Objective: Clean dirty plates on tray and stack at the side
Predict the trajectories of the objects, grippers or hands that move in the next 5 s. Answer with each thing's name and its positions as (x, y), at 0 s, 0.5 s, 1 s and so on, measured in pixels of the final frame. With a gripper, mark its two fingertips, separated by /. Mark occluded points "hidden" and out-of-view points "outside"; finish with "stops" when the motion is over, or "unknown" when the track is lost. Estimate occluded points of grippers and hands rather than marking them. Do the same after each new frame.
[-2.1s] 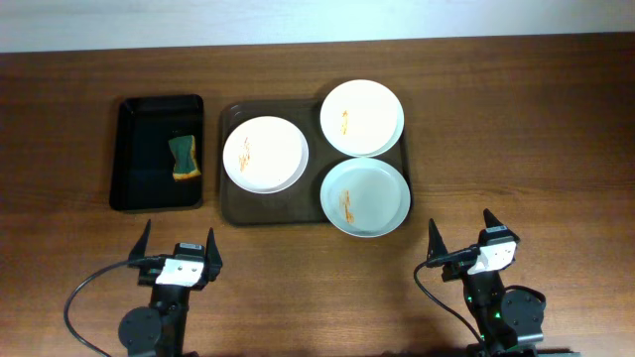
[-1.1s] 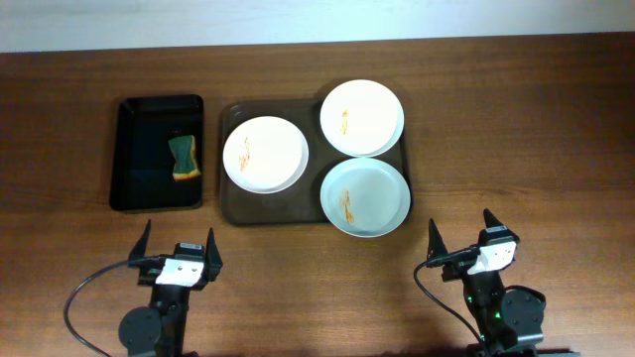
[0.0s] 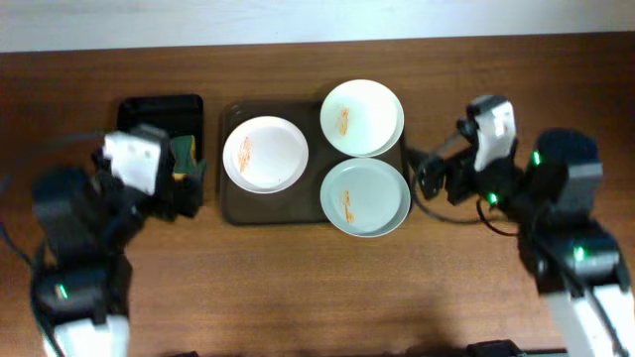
green and yellow sponge: (185, 158) (185, 158) (185, 158) (185, 158) (185, 158) (185, 158) (185, 158) (185, 158) (184, 153) (177, 140) (174, 134)
robot's left gripper: (141, 140)/(200, 159) (158, 130)/(204, 135) (147, 138)/(193, 134) (148, 135)/(193, 131) (153, 141)/(197, 136) (152, 137)/(196, 132) (159, 145)/(199, 139) (177, 160)/(196, 156) (188, 160)/(188, 160) (175, 136)/(175, 136) (175, 136)/(175, 136)
robot's right gripper: (406, 149)/(454, 124) (314, 106)/(347, 92) (290, 140)/(314, 141) (295, 149)/(311, 152) (304, 158)/(306, 159) (301, 162)/(306, 163) (300, 163)/(300, 163) (300, 163)/(300, 163) (300, 163)/(300, 163) (301, 162)/(302, 162) (307, 163)/(307, 163)

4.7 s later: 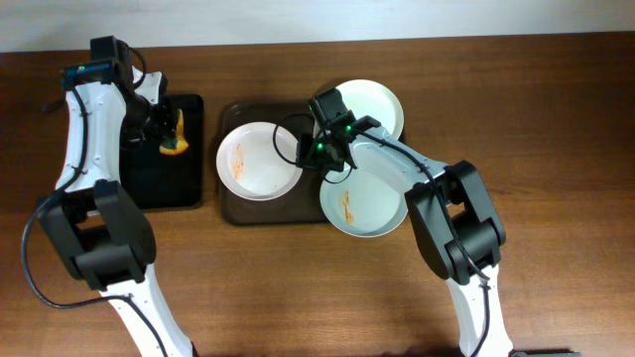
green and yellow sponge: (174, 134) (174, 134) (209, 122) (258, 168) (262, 155) (265, 142) (264, 141) (261, 143) (238, 153) (237, 162) (242, 163)
pinkish white plate: (260, 162) (267, 162) (267, 162) (268, 163) (269, 162) (270, 161) (268, 162) (265, 164) (263, 168) (263, 173) (263, 174)
robot's left gripper: (175, 136)/(175, 136) (175, 136)/(175, 136) (210, 125)/(210, 125) (259, 171)/(259, 171) (246, 141)/(246, 141) (276, 152)/(276, 152) (243, 165)/(243, 165) (271, 154)/(271, 154) (235, 165)/(235, 165) (260, 148)/(260, 148) (242, 178)/(242, 178)

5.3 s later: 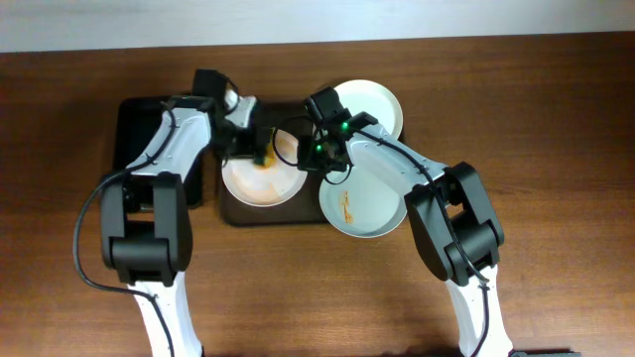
green and yellow sponge: (264, 148) (260, 129) (256, 122) (230, 122) (245, 131) stops
pinkish white plate: (264, 168) (265, 167) (264, 174) (330, 145) (325, 103) (323, 104) (419, 136) (465, 152) (463, 156) stops
pale blue plate: (365, 197) (365, 197) (365, 197) (365, 197) (365, 197) (365, 197) (365, 197) (365, 197) (365, 197) (342, 189) (312, 178)
robot's left gripper: (266, 155)/(266, 155) (258, 130)/(258, 130) (256, 128)/(256, 128) (229, 125)/(229, 125) (245, 134)/(245, 134) stops
robot's right gripper: (307, 164)/(307, 164) (306, 168)/(313, 169) (305, 171)/(305, 171) (372, 136)/(372, 136) (356, 114)/(357, 113) (358, 114)/(358, 114) (513, 144)/(514, 145) (502, 173)/(504, 174) (457, 165)/(475, 177) (399, 203)/(415, 206) (365, 199)/(365, 199)

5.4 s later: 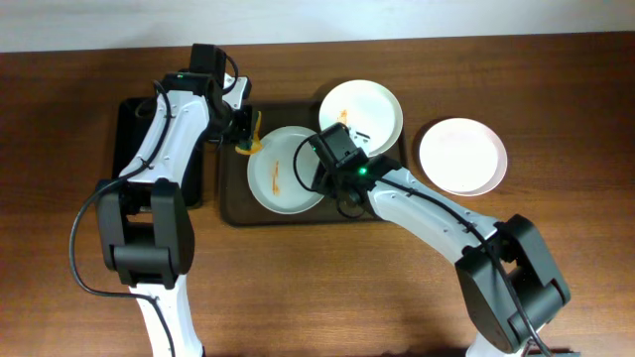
green and yellow sponge: (249, 134) (255, 140) (252, 148) (257, 159) (269, 174) (269, 174) (254, 173) (254, 162) (251, 154) (249, 147) (247, 144)
pale blue plate: (289, 170) (279, 166) (280, 166) (274, 168) (274, 169) (272, 171) (270, 180) (268, 176) (289, 171) (311, 166) (328, 157)
robot's left gripper: (249, 136)/(249, 136) (255, 143)/(255, 143) (251, 151)/(251, 151) (254, 169)/(254, 169) (267, 170)/(267, 170) (267, 178)/(267, 178) (251, 180)/(251, 180) (250, 168)/(250, 168) (267, 159)/(267, 159) (270, 153)/(270, 153) (241, 150)/(241, 150)
robot's right gripper: (331, 181)/(331, 181) (312, 170)/(334, 176) (314, 164)/(327, 166) (314, 167)/(314, 167) (313, 167)/(313, 167) (312, 169)/(312, 169) (310, 171)/(310, 171) (309, 171)/(309, 171) (309, 173)/(309, 173) (326, 182)/(327, 182) (395, 139)/(396, 139)

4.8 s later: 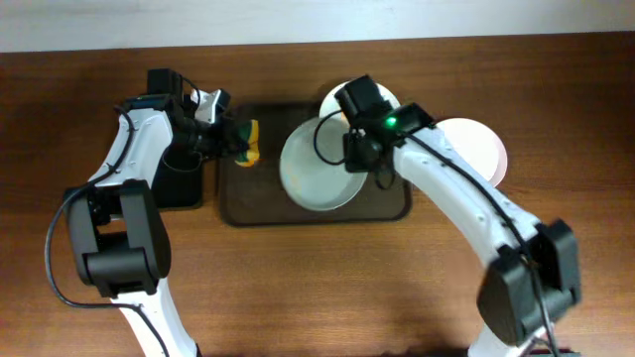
green and yellow sponge: (247, 143) (248, 145) (248, 146) (249, 145) (249, 144) (247, 143) (245, 142) (245, 142) (261, 145) (276, 147) (288, 149)
pale blue plate: (323, 164) (334, 148) (384, 126) (460, 129) (461, 151) (464, 156) stops
cream white plate: (361, 118) (361, 118) (361, 118) (361, 118) (361, 118) (351, 129) (338, 142) (333, 145) (324, 147) (314, 149) (306, 151)
robot's left gripper: (247, 148)/(247, 148) (247, 152)/(247, 152) (248, 151)/(248, 151) (249, 150)/(249, 150) (248, 148)/(248, 148) (245, 147)/(245, 147) (245, 146)/(245, 146) (245, 146)/(245, 146) (245, 146)/(245, 146) (273, 130)/(273, 130) (297, 158)/(297, 158)
robot's right gripper: (368, 158)/(368, 158) (374, 133)/(374, 133) (425, 122)/(425, 122) (501, 155)/(501, 155) (486, 145)/(501, 154) (376, 148)/(390, 152) (354, 174)/(369, 177) (358, 147)/(378, 147) (361, 150)/(365, 151) (347, 160)/(348, 160) (344, 159)/(344, 159)

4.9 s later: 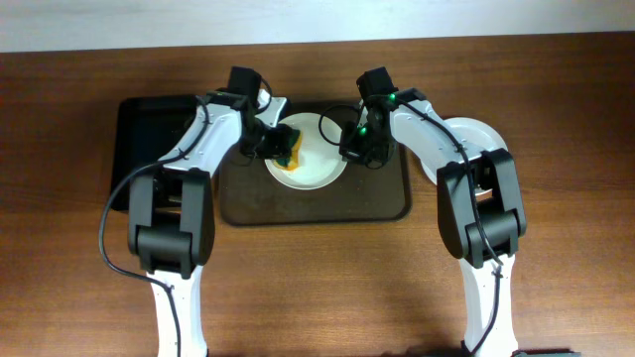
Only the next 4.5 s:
green and yellow sponge: (289, 150) (286, 146) (283, 143) (286, 144) (293, 148) (300, 152) (302, 147) (302, 135) (293, 151) (283, 151)
robot's left gripper: (290, 153)/(290, 153) (287, 148)/(287, 148) (286, 148)/(286, 148) (278, 149)/(278, 149) (277, 143)/(277, 143) (278, 149)/(278, 149) (298, 147)/(298, 147) (297, 148)/(297, 148) (283, 151)/(283, 151) (283, 146)/(283, 146)

